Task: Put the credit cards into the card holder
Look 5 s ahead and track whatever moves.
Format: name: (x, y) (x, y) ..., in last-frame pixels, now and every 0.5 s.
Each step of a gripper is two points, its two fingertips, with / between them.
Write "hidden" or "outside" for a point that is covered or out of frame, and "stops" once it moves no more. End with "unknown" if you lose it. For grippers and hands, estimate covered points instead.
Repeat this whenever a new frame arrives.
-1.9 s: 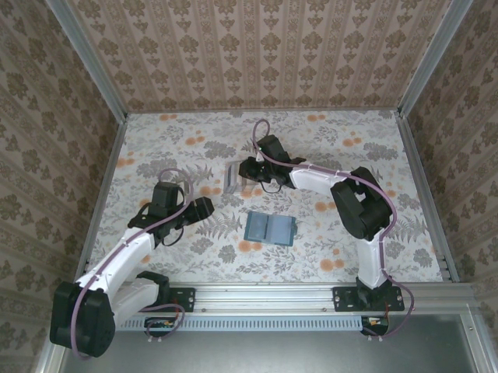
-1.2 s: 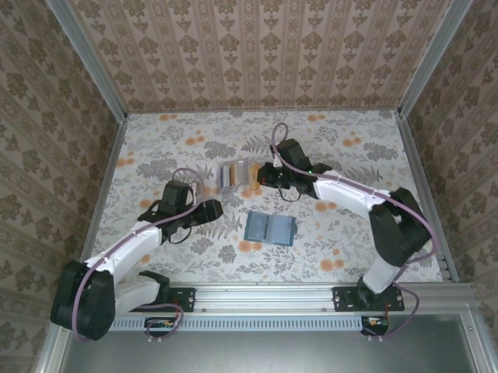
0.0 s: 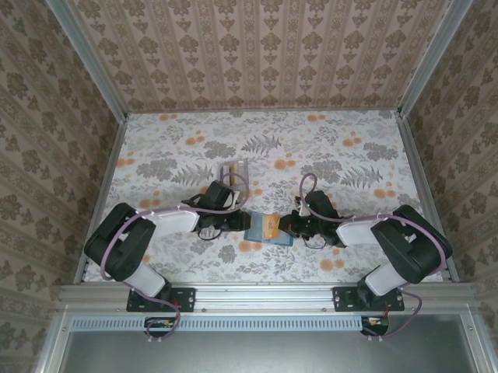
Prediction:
gold credit card: (271, 226) (266, 226) (261, 227) stops
robot's left gripper: (243, 225)/(250, 225) (244, 225)/(248, 225) (244, 225)/(248, 225) (244, 225)/(248, 225) (245, 226)/(249, 225) (245, 226)/(248, 226) (237, 222)/(240, 222) (236, 226)/(239, 225) (237, 229)/(240, 228) (242, 228)/(245, 227) (243, 228)/(246, 227)
robot's right gripper: (277, 226)/(277, 227) (273, 229)/(273, 229) (269, 228)/(270, 229) (262, 228)/(265, 230) (262, 228)/(266, 231) (258, 227)/(265, 231) (267, 226)/(278, 232) (277, 234)/(290, 239) (279, 235)/(292, 241) (274, 233)/(283, 237) (270, 232)/(275, 234)

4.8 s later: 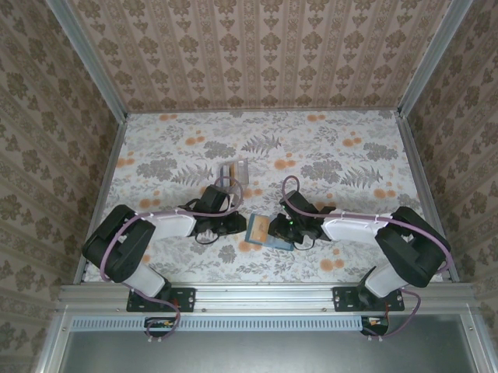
robot's left gripper: (243, 228)/(246, 227) (243, 228)/(246, 227) (243, 227)/(246, 226) (231, 224)/(234, 223) (231, 225)/(234, 224) (231, 225)/(234, 224) (225, 211)/(234, 209) (213, 183)/(228, 180) (183, 190)/(198, 183) (184, 199)/(196, 190) (188, 202)/(200, 193)
robot's right gripper: (271, 233)/(276, 235) (270, 230)/(275, 233) (266, 230)/(273, 233) (251, 225)/(258, 229) (246, 223)/(255, 229) (243, 221)/(253, 228) (252, 210)/(263, 214) (269, 192)/(290, 192) (232, 175)/(250, 175) (226, 172)/(243, 173) (222, 172)/(238, 173)

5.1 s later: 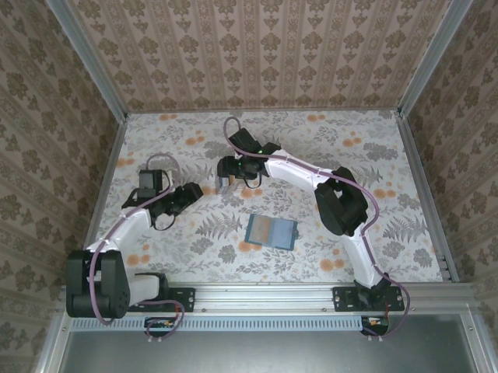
clear plastic box of cards: (232, 176) (230, 176) (228, 176) (227, 176) (225, 175) (224, 174) stops
robot's left gripper: (190, 202)/(201, 193) (200, 197)/(206, 191) (207, 191)/(213, 187) (208, 191)/(213, 187) (208, 191)/(213, 187) (208, 192)/(213, 188) (209, 193)/(214, 189) (208, 194)/(214, 190) (207, 194)/(213, 190) (205, 192)/(210, 188) (206, 190)/(211, 186)
robot's right gripper: (222, 172)/(238, 174) (219, 175)/(236, 178) (222, 174)/(230, 177) (224, 175)/(230, 177) (223, 172)/(227, 174) (226, 171)/(226, 172) (231, 174)/(232, 174) (230, 169)/(238, 169) (225, 167)/(237, 165) (223, 172)/(231, 170) (224, 173)/(228, 172)

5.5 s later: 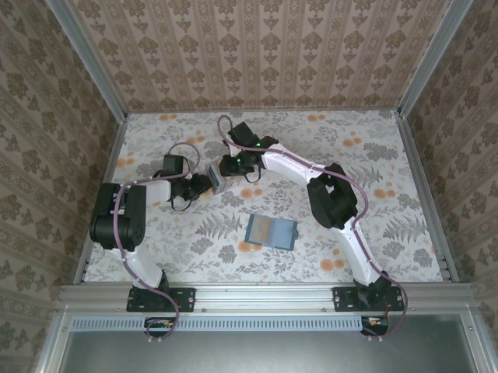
gold credit card with black stripe: (223, 169) (224, 168) (224, 167) (231, 163) (255, 175) (274, 219) (275, 230) (273, 230) (270, 228) (267, 227) (261, 227)
robot's left gripper: (206, 190)/(211, 186) (206, 190)/(211, 186) (206, 190)/(211, 186) (206, 190)/(211, 186) (208, 186)/(214, 183) (232, 220)/(239, 220) (242, 233)/(248, 234) stops
robot's right gripper: (222, 173)/(228, 172) (220, 168)/(225, 168) (224, 168)/(226, 168) (234, 165)/(235, 165) (259, 172)/(259, 172) (283, 223)/(283, 223) (282, 232)/(283, 232) (281, 235)/(282, 235) (279, 232)/(279, 232) (275, 229)/(275, 229) (268, 231)/(268, 231)

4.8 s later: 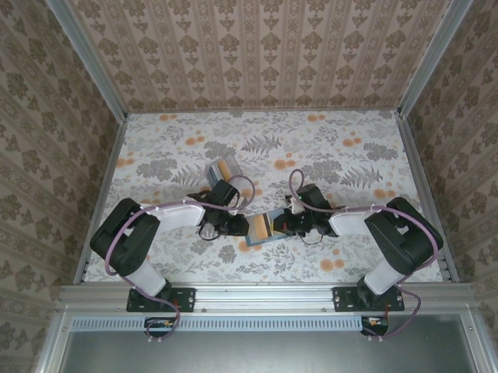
blue folding card holder: (268, 226) (268, 229) (267, 231) (267, 232) (267, 232) (256, 231) stops
gold credit card with black stripe: (264, 225) (256, 229) (256, 230) (255, 231) (255, 231) (245, 229) hidden hidden hidden hidden hidden
robot's left gripper: (242, 232)/(246, 233) (241, 232)/(245, 232) (239, 231)/(243, 231) (232, 230)/(239, 229) (235, 230)/(245, 228) (240, 227)/(247, 226) (247, 223)/(256, 223) (249, 224)/(258, 223) (249, 224)/(259, 223) (247, 226)/(252, 226) (250, 227)/(253, 226)
robot's right gripper: (271, 229)/(271, 229) (264, 234)/(264, 234) (265, 233)/(269, 235) (281, 225)/(295, 225) (281, 229)/(294, 227) (277, 230)/(281, 230) (263, 227)/(272, 228) (270, 224)/(280, 225) (274, 224)/(283, 226) (276, 224)/(276, 224) (266, 222)/(266, 223)

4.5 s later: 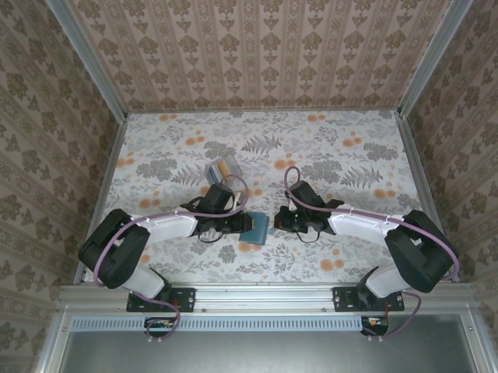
blue folding card holder: (254, 228) (255, 228) (256, 227) (257, 227) (257, 227) (257, 227) (257, 226) (257, 225) (258, 222) (258, 217) (258, 215)
robot's right gripper: (275, 224)/(276, 224) (266, 223)/(266, 223) (259, 225)/(260, 225) (260, 223)/(260, 223) (259, 223)/(259, 223) (259, 223)/(259, 223) (260, 221)/(261, 221) (261, 220)/(261, 220) (259, 219)/(259, 219) (259, 212)/(260, 212) (260, 211)/(260, 211)

